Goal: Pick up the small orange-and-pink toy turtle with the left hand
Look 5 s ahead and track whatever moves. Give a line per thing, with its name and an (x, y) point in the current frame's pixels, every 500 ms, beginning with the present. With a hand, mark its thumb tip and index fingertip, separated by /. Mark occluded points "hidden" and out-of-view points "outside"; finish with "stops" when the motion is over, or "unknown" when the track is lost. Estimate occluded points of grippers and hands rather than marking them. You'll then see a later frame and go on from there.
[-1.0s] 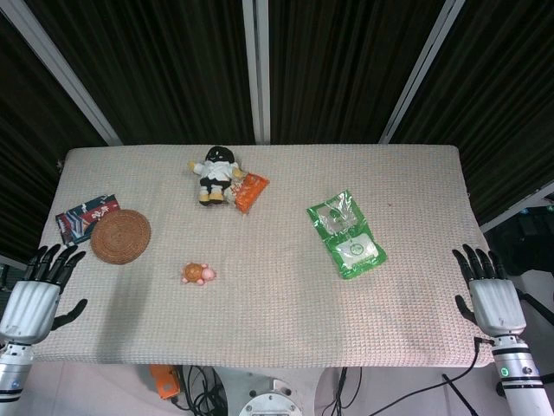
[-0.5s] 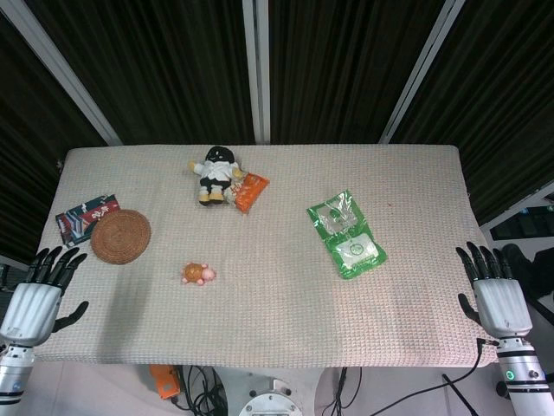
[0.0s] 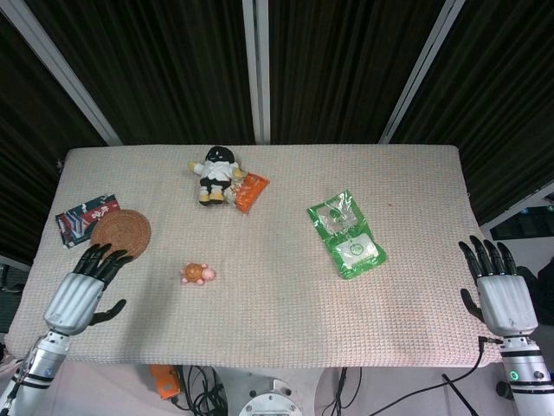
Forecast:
left hand: (125, 301)/(132, 257) (179, 303)/(193, 267) (195, 294)/(207, 265) (194, 285)/(202, 264) (193, 278)/(195, 266) (194, 279)/(196, 265) (191, 280)/(193, 266) (191, 281)/(191, 268) (193, 283)/(198, 261) (194, 282)/(202, 257) (194, 283)/(196, 269)
right hand: (462, 289)/(460, 242) (473, 288)/(472, 240) (477, 285)/(477, 236) stops

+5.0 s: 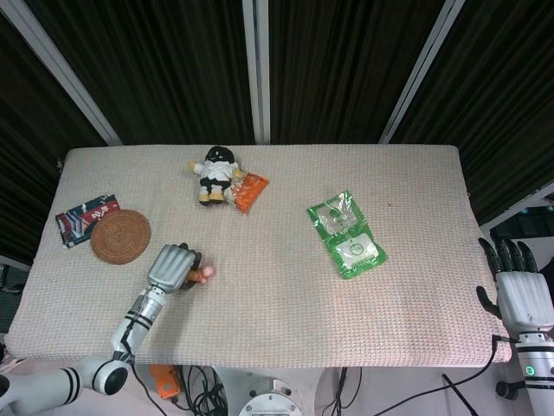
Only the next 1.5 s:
orange-and-pink toy turtle: (198, 275) (198, 273) (200, 270) (203, 264)
left hand: (194, 283)/(196, 269) (195, 281)/(194, 269) (189, 284)/(191, 263) (179, 287)/(190, 251)

